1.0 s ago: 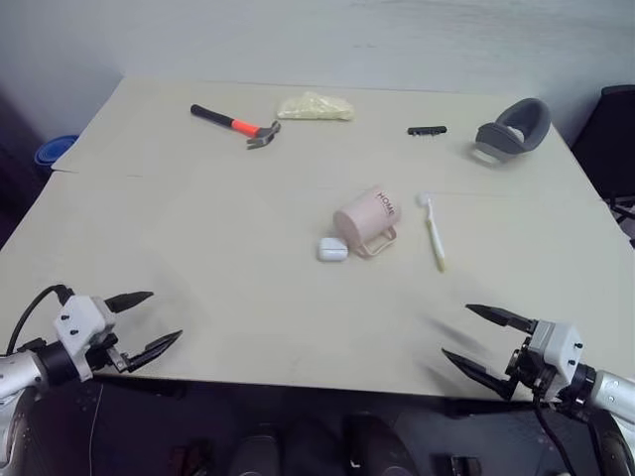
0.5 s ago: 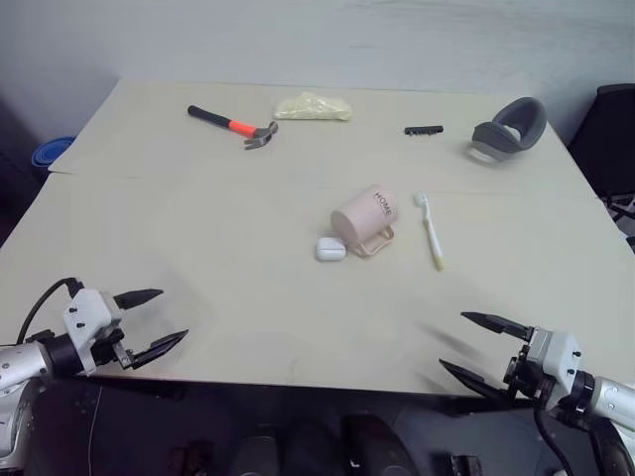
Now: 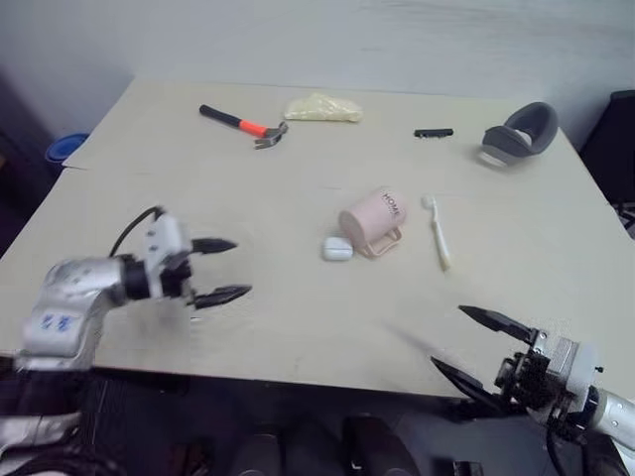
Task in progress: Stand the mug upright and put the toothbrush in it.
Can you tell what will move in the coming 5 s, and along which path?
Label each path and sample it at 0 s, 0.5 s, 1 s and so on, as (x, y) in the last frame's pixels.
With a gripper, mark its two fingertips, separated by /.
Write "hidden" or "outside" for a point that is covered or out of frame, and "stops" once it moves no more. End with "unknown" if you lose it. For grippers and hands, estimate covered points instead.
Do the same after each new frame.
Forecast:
white earbud case: (337, 249) (337, 249) (340, 251) (342, 251) (272, 244) (201, 238) (100, 278) (86, 289) hidden hidden (62, 300)
pink mug: (373, 221) (373, 220) (372, 220) (374, 219) (366, 218) (357, 217) (380, 222) (368, 218) (361, 218) (343, 229) (317, 234)
white toothbrush: (438, 232) (438, 231) (437, 232) (439, 232) (430, 230) (421, 227) (443, 235) (431, 230) (430, 226) hidden hidden
left gripper: (238, 245)/(252, 288) (338, 234)/(349, 267) (347, 245)/(351, 251) (340, 228)/(352, 262) (270, 227)/(286, 251) (200, 225)/(219, 240) (99, 255)/(140, 266) (148, 249)/(172, 287) (218, 251)/(234, 295) (217, 254)/(236, 297) (210, 252)/(232, 294)
right gripper: (458, 306)/(431, 357) (439, 291)/(406, 342) (433, 279)/(397, 328) (428, 281)/(395, 327) (416, 284)/(387, 333) (404, 288)/(379, 338) (405, 300)/(385, 353) (468, 298)/(434, 326) (406, 243)/(375, 246) (372, 232)/(360, 239) (343, 219)/(339, 226)

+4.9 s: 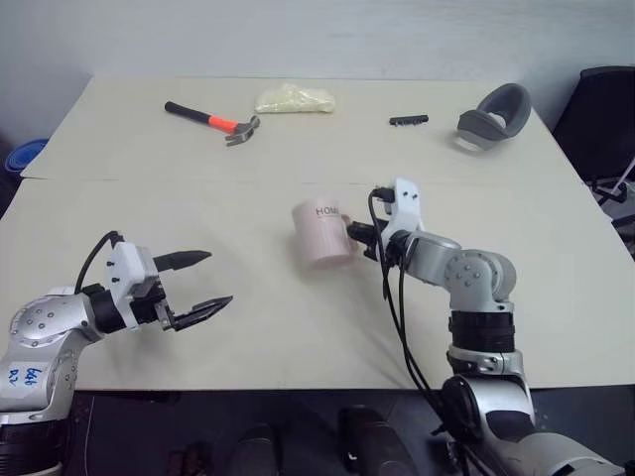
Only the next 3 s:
pink mug: (323, 233) (292, 239) (296, 248) (293, 251) stops
white toothbrush: hidden (416, 222) (426, 225) (419, 226) (377, 199) (328, 164) (279, 130)
left gripper: (212, 254)/(233, 297) (200, 243)/(227, 283) (193, 248)/(221, 285) (212, 248)/(232, 292) (213, 250)/(233, 294) (208, 254)/(230, 294) (203, 257)/(227, 295)
right gripper: (349, 222)/(346, 229) (316, 209)/(311, 215) (356, 212)/(345, 244) (478, 231)/(447, 261) (446, 215)/(416, 238) (370, 190)/(349, 206) (295, 165)/(282, 175)

